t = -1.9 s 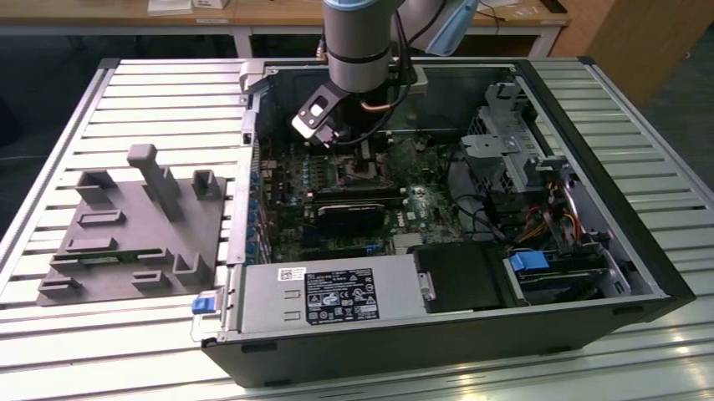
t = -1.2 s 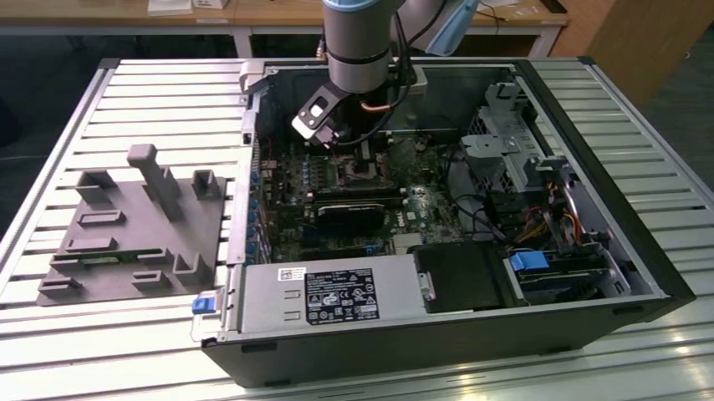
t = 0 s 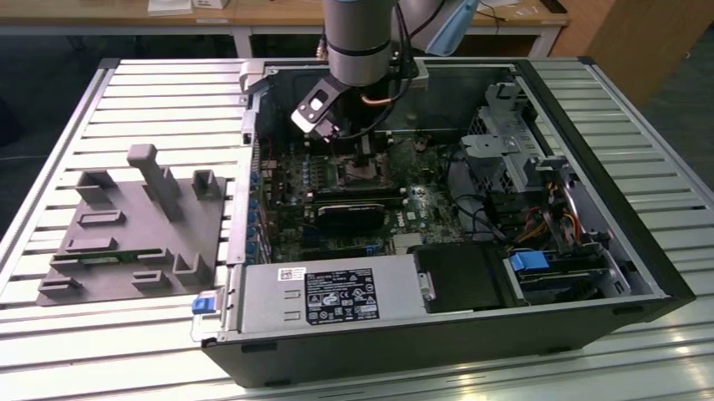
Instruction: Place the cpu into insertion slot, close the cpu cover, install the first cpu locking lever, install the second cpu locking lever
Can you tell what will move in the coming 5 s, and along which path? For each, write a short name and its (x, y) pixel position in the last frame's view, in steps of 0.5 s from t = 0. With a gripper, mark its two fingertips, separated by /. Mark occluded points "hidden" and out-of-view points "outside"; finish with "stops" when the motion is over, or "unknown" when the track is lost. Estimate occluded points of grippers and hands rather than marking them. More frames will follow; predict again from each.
gripper: (363, 171)/(363, 170) (363, 165)/(363, 165) (364, 159)/(364, 159) (364, 153)/(364, 153) (364, 152)/(364, 152) (364, 152)/(364, 152) (364, 152)/(364, 152) (365, 151)/(364, 150) (365, 151)/(365, 150) (370, 150)/(370, 150) (376, 150)/(376, 149)

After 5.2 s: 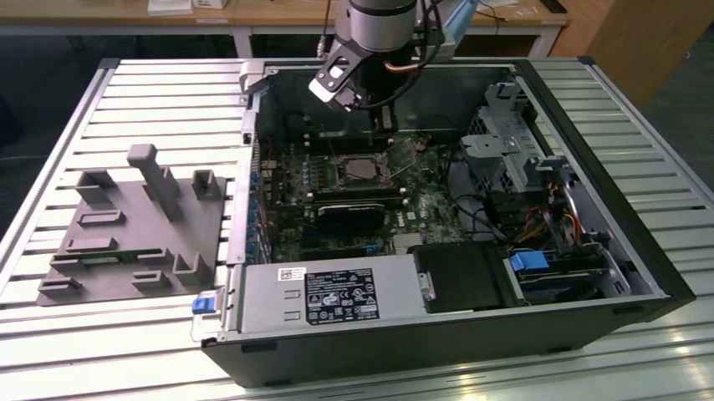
gripper: (378, 149)/(378, 149) (383, 149)/(383, 149) (389, 149)/(389, 148) (395, 148)/(395, 148) (401, 148)/(401, 147) (407, 147)/(407, 147) (413, 146)/(413, 146) (418, 146)/(418, 145) (423, 145)/(423, 145) stops

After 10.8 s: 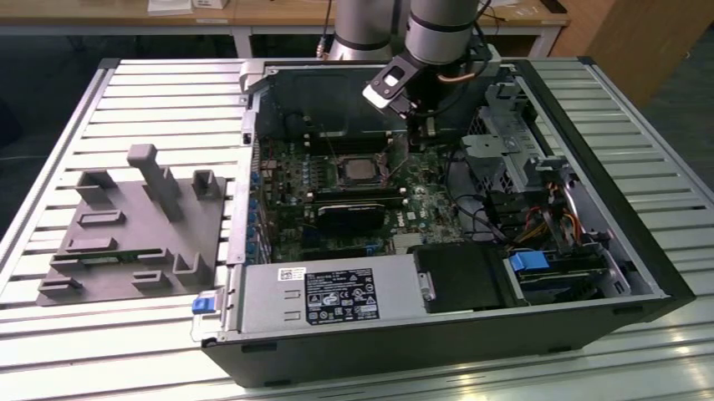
metal cpu socket cover: (396, 155) (390, 154) (384, 153) (364, 163) (361, 169) stops
gripper: (412, 155)/(412, 154) (404, 155)/(404, 155) (395, 155)/(395, 155) (389, 156)/(388, 155) (387, 156)/(387, 155) (385, 156)/(385, 155) (381, 157)/(381, 156) (379, 159)/(379, 159) (373, 162)/(373, 161) (366, 163)/(366, 162) (363, 163)/(363, 163)

